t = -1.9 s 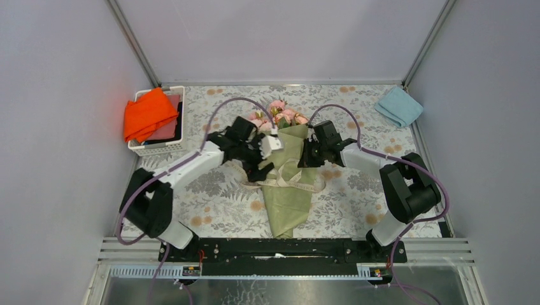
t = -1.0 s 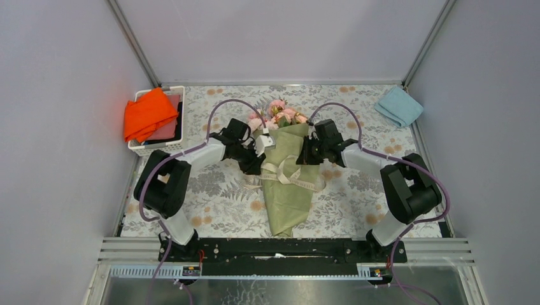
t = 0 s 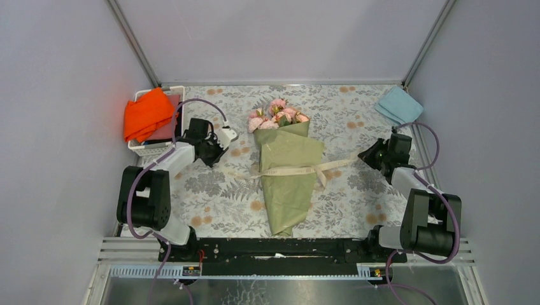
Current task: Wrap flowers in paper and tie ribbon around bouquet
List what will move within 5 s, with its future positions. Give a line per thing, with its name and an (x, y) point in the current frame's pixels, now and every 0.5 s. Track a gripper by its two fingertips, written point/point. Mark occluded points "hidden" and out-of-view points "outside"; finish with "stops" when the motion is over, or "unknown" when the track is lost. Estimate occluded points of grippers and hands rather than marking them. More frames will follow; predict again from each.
pink bouquet in green paper: (286, 162) (286, 162) (286, 162) (286, 162) (280, 158) (272, 153) (270, 155) (272, 158) (271, 158) stops
cream ribbon: (297, 171) (301, 171) (302, 171) (297, 170) (288, 165) (278, 158) (268, 161) (264, 166) (267, 166) stops
robot's left gripper: (219, 160)/(219, 160) (231, 165)/(236, 185) (243, 174)/(243, 174) (242, 173)/(242, 173) (236, 156)/(236, 156) (187, 153)/(187, 153) (154, 178)/(154, 178) (180, 158)/(195, 172) (235, 159)/(240, 178) (241, 170)/(241, 170) (238, 167)/(238, 167)
robot's right gripper: (359, 155)/(359, 155) (357, 153)/(357, 153) (357, 153)/(357, 153) (346, 138)/(346, 138) (338, 115)/(338, 115) (406, 118)/(406, 118) (422, 145)/(422, 145) (356, 112)/(377, 117) (301, 163)/(313, 148) (293, 165)/(301, 150) (293, 162)/(296, 159)

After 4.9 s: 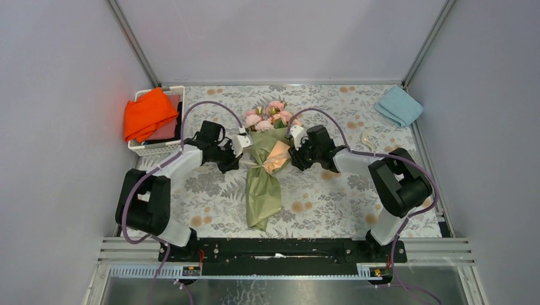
pink bouquet in green paper: (267, 158) (270, 156) (273, 155) (288, 167) (292, 176) stops
cream ribbon: (268, 164) (274, 162) (277, 161) (286, 172) (289, 179) (287, 179) (287, 179) (289, 179) stops
robot's left gripper: (238, 167)/(238, 167) (232, 164)/(232, 164) (232, 168)/(232, 168) (274, 168)/(274, 168) (283, 168)/(283, 168) (284, 171)/(284, 171) (259, 157)/(263, 171) (269, 172)/(274, 188) (275, 169)/(279, 178) (283, 167)/(283, 167) (285, 170)/(285, 170)
robot's right gripper: (292, 163)/(296, 159) (305, 157)/(305, 157) (313, 160)/(313, 160) (319, 155)/(331, 151) (292, 177)/(295, 164) (280, 181)/(281, 171) (282, 177)/(282, 177) (283, 179)/(283, 179) (283, 179)/(283, 179) (281, 183)/(282, 172) (281, 189)/(288, 170)

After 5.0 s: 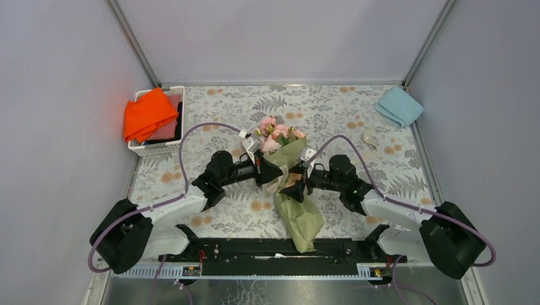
cream ribbon: (291, 179) (292, 180) (297, 179) (297, 179) (297, 179) (297, 179) (302, 179) (307, 179) (303, 175) (280, 164) (272, 162)
robot's left gripper: (286, 170)/(286, 170) (287, 166)/(287, 166) (273, 154)/(277, 174) (283, 169)/(275, 186) (283, 183)/(279, 188) (281, 178)/(281, 178) (281, 174)/(281, 174) (280, 176)/(280, 176) (280, 175)/(280, 175) (276, 176)/(276, 176) (274, 177)/(274, 177)
robot's right gripper: (281, 190)/(287, 171) (277, 181)/(279, 178) (279, 189)/(279, 189) (279, 192)/(279, 192) (276, 192)/(276, 192) (284, 180)/(288, 169) (355, 126)/(373, 128) (358, 138)/(375, 137) (364, 125)/(364, 125) (244, 89)/(244, 89) (231, 131)/(246, 118)

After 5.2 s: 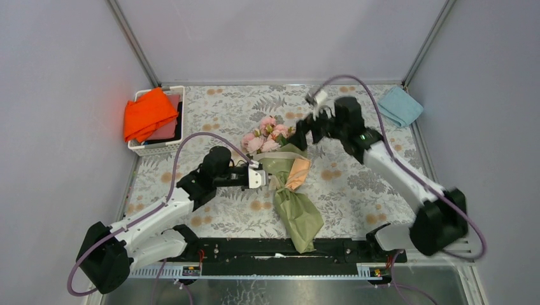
pink bouquet in green paper: (290, 179) (290, 179) (290, 179) (289, 179) (287, 178) (280, 174) (284, 169) stops
cream ribbon: (276, 165) (275, 167) (276, 168) (268, 170) (267, 170) (274, 172) (294, 188) (298, 197) (305, 206) stops
robot's left gripper: (273, 176)/(273, 176) (273, 174)/(273, 174) (272, 165)/(275, 176) (221, 152)/(235, 164) (229, 168)/(229, 168) (252, 203)/(252, 203) (316, 219)/(316, 219) (329, 209)/(324, 226) (271, 158)/(271, 174) (269, 161)/(268, 176) (271, 169)/(271, 169)
robot's right gripper: (286, 140)/(299, 126) (275, 185)/(280, 173) (273, 174)/(273, 174) (273, 172)/(273, 172) (273, 171)/(273, 171) (272, 157)/(272, 157) (274, 161)/(274, 161) (274, 162)/(274, 162) (275, 171)/(275, 171) (273, 173)/(273, 173) (273, 175)/(274, 170)

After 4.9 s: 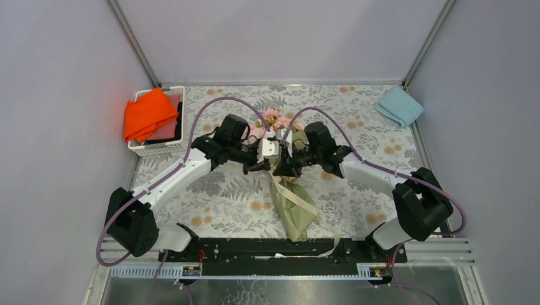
cream ribbon: (304, 205) (298, 201) (298, 201) (298, 201) (298, 201) (300, 200) (303, 196) (308, 189) stops
robot's left gripper: (271, 169)/(271, 169) (268, 170)/(268, 170) (267, 169)/(267, 169) (261, 171)/(261, 171) (261, 172)/(261, 172) (260, 172)/(260, 172) (257, 174)/(257, 174) (253, 183)/(253, 183) (260, 166)/(260, 171) (285, 163)/(286, 168) (284, 157)/(286, 166)
robot's right gripper: (273, 173)/(273, 173) (291, 150)/(301, 145) (297, 153)/(297, 153) (290, 173)/(295, 168) (283, 200)/(287, 190) (289, 195)/(289, 195) (293, 188)/(293, 188) (302, 175)/(302, 175) (297, 176)/(297, 176) stops

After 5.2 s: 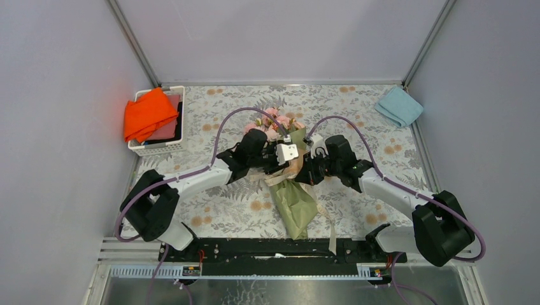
robot's left gripper: (284, 155)/(287, 166) (285, 162)/(285, 162) (283, 164)/(283, 164) (281, 175)/(281, 175) (276, 184)/(276, 184) (277, 184)/(277, 184) (277, 184)/(277, 184) (277, 184)/(277, 184) (276, 185)/(276, 185) (275, 185)/(275, 186) (271, 188)/(271, 191)
robot's right gripper: (295, 179)/(295, 179) (294, 178)/(294, 178) (279, 173)/(279, 173) (277, 168)/(277, 168) (281, 177)/(286, 176) (276, 163)/(279, 162) (275, 177)/(279, 174) (277, 177)/(277, 177) (274, 168)/(274, 168) (272, 170)/(273, 169) (272, 180)/(276, 175)

